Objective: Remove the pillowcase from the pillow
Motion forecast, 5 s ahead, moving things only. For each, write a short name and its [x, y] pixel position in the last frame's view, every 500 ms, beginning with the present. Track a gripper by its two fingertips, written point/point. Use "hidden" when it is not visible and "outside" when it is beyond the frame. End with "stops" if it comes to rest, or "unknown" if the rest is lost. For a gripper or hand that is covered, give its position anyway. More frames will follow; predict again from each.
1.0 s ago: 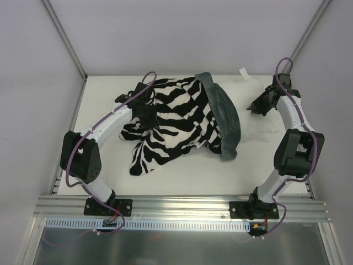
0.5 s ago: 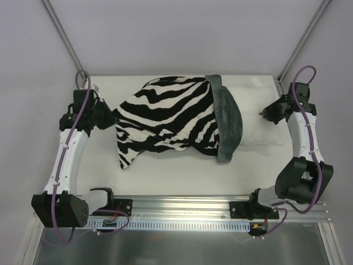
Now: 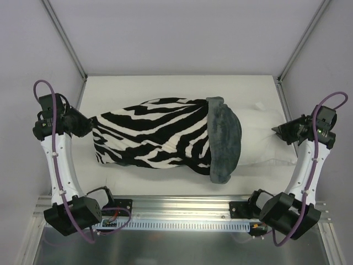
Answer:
zebra-striped pillowcase: [174, 136] [174, 141] [172, 146] [171, 147] [167, 150] [171, 150] [174, 148] [174, 148] [174, 148] [159, 138] [150, 146]
white pillow: [236, 136] [235, 141] [233, 145] [231, 145] [228, 148] [235, 152] [238, 152] [238, 152] [237, 150] [233, 148] [230, 155]
robot's left gripper: [94, 125]/[95, 125] [94, 128]/[97, 123] [119, 120]/[138, 110] [154, 116]/[157, 115] [130, 109]/[130, 108] [98, 99]/[98, 98] [119, 114]/[135, 105] [151, 155]/[168, 156] [166, 158]/[167, 158] [118, 122]/[118, 122] [102, 132]/[102, 131]
robot's right gripper: [275, 130]/[275, 130] [271, 134]/[272, 137] [259, 110]/[276, 122] [244, 125]/[245, 126] [254, 125]/[254, 125] [268, 129]/[268, 129] [267, 118]/[281, 134] [253, 157]/[268, 171] [251, 162]/[251, 162] [266, 134]/[266, 134] [258, 148]/[258, 148]

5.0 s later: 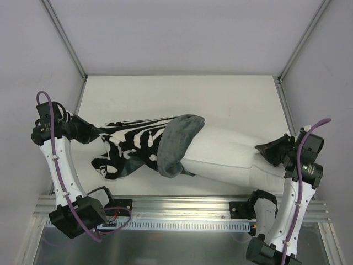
zebra-striped pillowcase: [149, 145] [154, 156] [158, 166] [157, 167] [155, 167] [142, 151] [137, 151] [135, 151] [128, 145] [116, 135] [112, 132]
white pillow: [231, 155] [226, 158] [223, 160] [224, 162] [221, 160] [225, 137] [240, 141] [251, 145] [247, 137] [239, 122] [236, 118]
robot's left gripper: [102, 131]/[102, 130] [115, 123]/[130, 114] [168, 124]/[188, 125] [187, 138]/[194, 139] [173, 134]/[174, 134] [122, 115]/[123, 114] [109, 107]/[113, 105] [126, 135]/[147, 133] [139, 157]/[140, 157] [112, 126]/[112, 126] [111, 116]/[132, 112]
robot's right gripper: [259, 147]/[259, 147] [251, 148]/[258, 158] [253, 140]/[268, 154] [234, 131]/[253, 139] [235, 135]/[235, 135] [260, 131]/[260, 131] [272, 134]/[275, 138] [246, 127]/[264, 135] [238, 142]/[238, 142] [220, 111]/[226, 114] [233, 106]/[252, 113]

